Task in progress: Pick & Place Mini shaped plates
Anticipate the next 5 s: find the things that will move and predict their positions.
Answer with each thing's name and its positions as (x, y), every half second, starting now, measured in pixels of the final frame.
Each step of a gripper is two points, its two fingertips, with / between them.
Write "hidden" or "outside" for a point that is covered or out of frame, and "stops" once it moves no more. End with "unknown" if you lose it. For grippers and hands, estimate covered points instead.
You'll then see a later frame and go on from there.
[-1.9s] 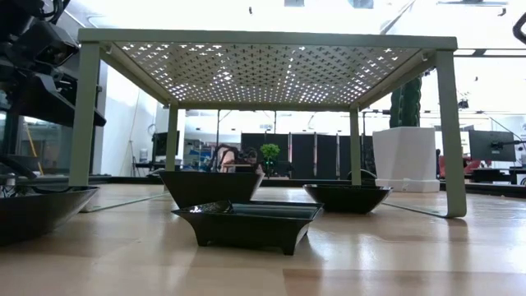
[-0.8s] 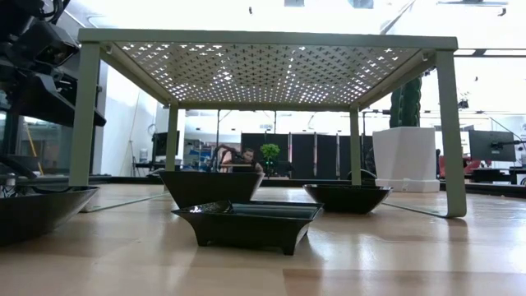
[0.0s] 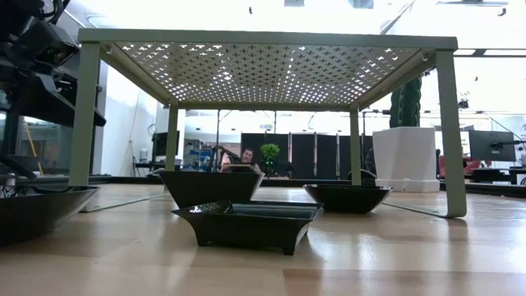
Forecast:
small black square dish: hidden hidden (498, 18) hidden hidden hidden (279, 4) (270, 7) (269, 10) (268, 13) (267, 14)
robot's left gripper: (102, 105)/(87, 104) (98, 105)/(79, 107) (99, 103)/(81, 106) (104, 99)/(91, 95) (116, 95)/(110, 89) (138, 15)/(131, 5) (172, 13)/(171, 7) outside outside outside (248, 0)/outside
robot's right gripper: outside outside outside outside outside outside outside (285, 3)/(285, 3) (288, 6)/(288, 6) (283, 12)/(283, 12) (281, 11)/(281, 11)

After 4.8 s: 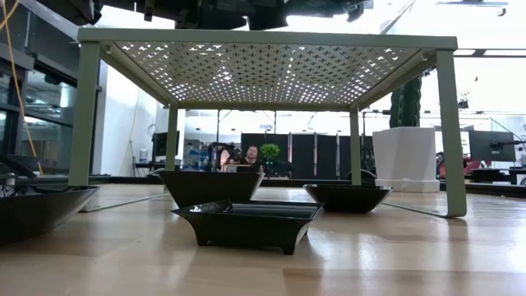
small black square dish: (267, 14) (266, 14) (265, 14) (264, 12) (220, 15) (176, 18) hidden (153, 3) (163, 13) (177, 25) (186, 40)
robot's left gripper: (246, 2)/outside outside outside outside outside (156, 8)/(156, 8) outside outside (169, 23)/(169, 23) (180, 31)/(180, 31) (184, 41)/(184, 41)
robot's right gripper: (282, 11)/(282, 11) (281, 11)/(281, 11) (281, 10)/(281, 11) outside/(284, 5) outside outside outside outside outside outside outside/(325, 1)

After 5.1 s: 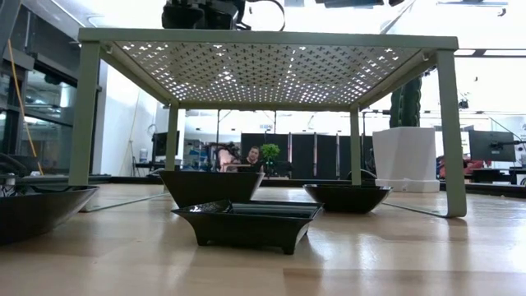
small black square dish: (187, 44) (192, 51) stops
robot's left gripper: (184, 42)/(184, 42) (190, 41)/(190, 41) (188, 40)/(188, 40) (185, 41)/(185, 41) (193, 40)/(193, 40) (189, 37)/(189, 37) (187, 45)/(187, 45) (188, 52)/(188, 40) (189, 47)/(188, 37) (162, 44)/(161, 43) (154, 38)/(154, 38)
robot's right gripper: outside/(326, 3) (318, 2)/(327, 6) (318, 2)/(327, 6) (318, 2)/(327, 6) (318, 2)/(327, 7) (318, 3)/(327, 7) (318, 2)/(327, 7) (319, 5)/(327, 10) stops

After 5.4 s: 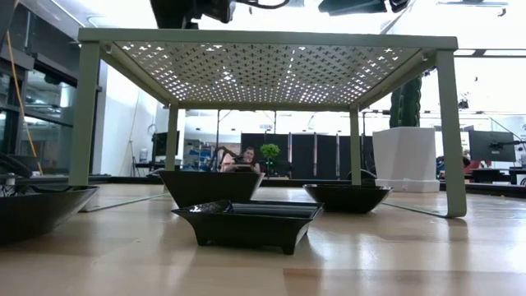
robot's left gripper: (174, 42)/(174, 42) (168, 56)/(168, 56) (161, 2)/(161, 2) (113, 23)/(113, 23) (115, 43)/(115, 43) (86, 26)/(86, 26) (87, 28)/(87, 28) (88, 31)/(88, 31) (89, 39)/(89, 39) stops
robot's right gripper: (320, 9)/(329, 13) (328, 16)/(336, 19) (381, 6)/(382, 17) (478, 44)/(470, 64) outside outside outside outside outside outside outside

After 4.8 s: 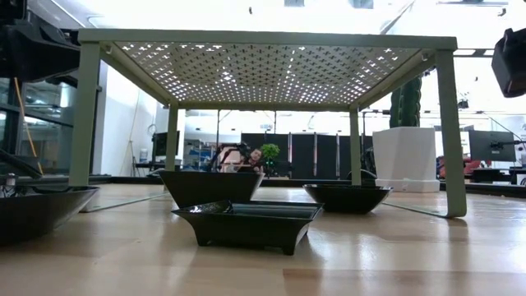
small black rounded dish: hidden hidden hidden hidden hidden (410, 3) (385, 7) (364, 15) (343, 23) (344, 27) (346, 32)
robot's right gripper: outside outside outside outside outside (420, 24)/(420, 24) (386, 16)/(386, 16) (349, 30)/(349, 30) (335, 58)/(335, 58) (334, 61)/(334, 61) (338, 58)/(338, 58)

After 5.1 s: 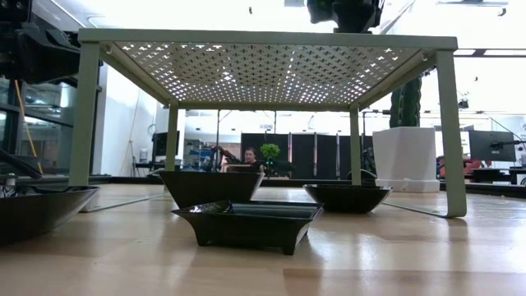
small black rounded dish: (346, 33) (339, 50) (334, 62) stops
robot's right gripper: (337, 60)/(337, 60) (339, 69)/(339, 69) (346, 73)/(346, 73) (345, 73)/(345, 74) (342, 65)/(345, 74) (372, 22)/(374, 29) (462, 21)/(462, 31) outside outside outside/(507, 173) (409, 208)/(396, 193)

